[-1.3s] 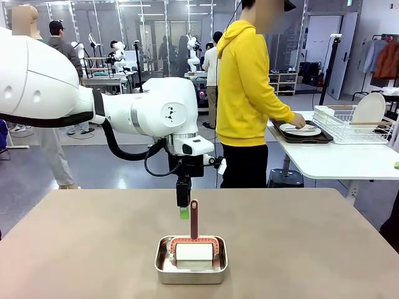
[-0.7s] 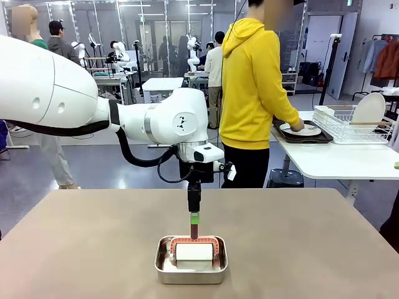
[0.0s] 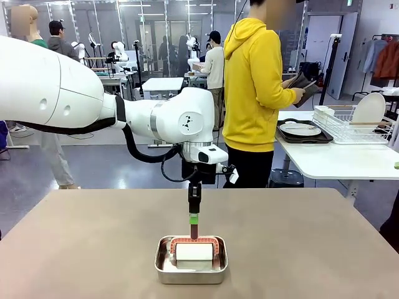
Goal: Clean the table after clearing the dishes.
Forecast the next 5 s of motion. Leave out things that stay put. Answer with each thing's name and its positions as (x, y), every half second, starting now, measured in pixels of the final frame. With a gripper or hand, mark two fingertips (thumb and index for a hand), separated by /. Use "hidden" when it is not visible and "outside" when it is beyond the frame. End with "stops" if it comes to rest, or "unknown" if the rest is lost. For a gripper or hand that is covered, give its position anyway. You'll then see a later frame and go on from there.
pink lint roller: (195, 240) (185, 221) (176, 202) (165, 186) (146, 186) (127, 185) (132, 198) (136, 216) (132, 228) (125, 230) (97, 230)
dark gray dishcloth: (304, 88) (300, 88) (296, 88) (293, 89) (294, 90) (294, 92) (291, 91) (286, 94) (282, 97) hidden hidden
white utensil: (302, 87) (299, 86) (297, 85) (295, 84) (294, 86) (294, 87) (296, 85) (314, 83) (325, 97) hidden hidden
hand on the left: (302, 89)/(305, 92) (300, 88)/(303, 90) (298, 86)/(301, 89) (296, 85)/(299, 88) (296, 86)/(299, 89) (296, 86)/(299, 90) (302, 84)/(305, 87) (320, 82)/(324, 84) (329, 92)/(331, 95) (310, 117)/(312, 121) (302, 122)/(304, 126)
hand on the right: (297, 77)/(300, 82) (295, 78)/(299, 83) (294, 79)/(298, 84) (292, 81)/(297, 85) (292, 82)/(297, 87) (292, 84)/(297, 89) outside outside outside outside outside
robot's left gripper: (195, 223)/(195, 221) (196, 223)/(196, 220) (197, 207)/(196, 204) (151, 166)/(146, 166) (107, 171)/(100, 173) (113, 170)/(106, 172) (121, 185)/(116, 188) (126, 203)/(121, 206) (119, 217)/(115, 220) (111, 220)/(106, 224) (87, 218)/(82, 221)

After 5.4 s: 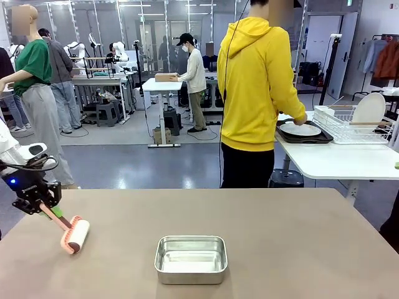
pink lint roller: (70, 230) (55, 225) (54, 216) (57, 207) (57, 206) (76, 199) (144, 197) (187, 219) (194, 231) (190, 237) (188, 241)
dark gray dishcloth: (281, 103) (294, 101) (297, 98) (297, 94) (297, 93) (294, 99) (289, 99) (281, 104) (280, 110) (278, 115) (280, 115)
white utensil: (296, 124) (299, 97) (296, 90) (293, 88) (297, 85) (293, 92) (301, 91) (323, 95) (333, 102) hidden hidden
hand on the left: (299, 122)/(302, 125) (296, 98)/(299, 100) (293, 91)/(297, 93) (291, 88)/(295, 90) (294, 86)/(298, 88) (292, 91)/(295, 93) (299, 90)/(303, 93) (321, 92)/(324, 96) (326, 103)/(328, 108) (315, 119)/(318, 125) (308, 125)/(311, 131)
robot's left gripper: (60, 217)/(53, 220) (39, 215)/(32, 216) (44, 181)/(37, 182) (45, 192)/(38, 193) (45, 190)/(38, 191) (64, 180)/(58, 180) (143, 176)/(139, 172) (195, 206)/(194, 201) (197, 215)/(197, 210) (191, 220)/(191, 216) (189, 228)/(189, 218)

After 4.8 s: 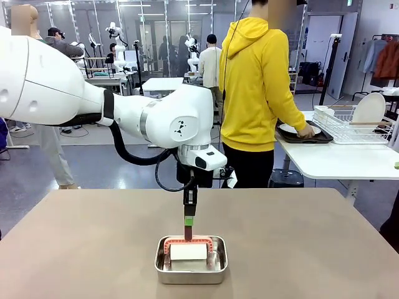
white plate: (300, 129) (305, 121) (311, 113) (301, 105) (304, 104) (342, 91) (368, 105) (362, 110) (362, 112) stops
dark gray dishcloth: (277, 118) (284, 111) (291, 104) (296, 102) (303, 97) (293, 107) (284, 108) hidden (278, 114) (291, 111) (288, 114)
hand on the left: (309, 129)/(312, 135) (307, 119)/(309, 125) (305, 108)/(306, 115) (299, 102)/(300, 108) (298, 102)/(300, 108) (340, 90)/(343, 95) (371, 89)/(373, 97) (374, 96)/(377, 103) (348, 119)/(344, 127) (269, 151)/(266, 158) (269, 150)/(265, 158)
hand on the right: outside outside outside (291, 97)/(295, 100) (293, 96)/(298, 95) outside outside outside outside (287, 104)/(287, 110) outside
robot's left gripper: (190, 225)/(190, 219) (187, 228)/(188, 214) (189, 224)/(190, 206) (190, 224)/(190, 207) (191, 219)/(191, 201) (193, 171)/(184, 166) (132, 156)/(124, 164) (47, 165)/(38, 179) (10, 176)/outside outside outside

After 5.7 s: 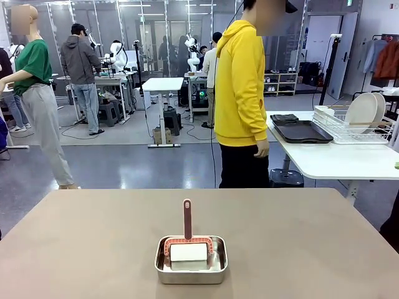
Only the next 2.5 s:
hand on the left: (267, 149)/(264, 158) (250, 148)/(245, 155) (207, 158)/(203, 165) (147, 170)/(144, 178) (157, 174)/(154, 181) (167, 177)/(164, 184)
hand on the right: outside outside (242, 154)/(245, 159) (220, 166)/(223, 173) (229, 173)/(231, 180) (237, 180)/(239, 187)

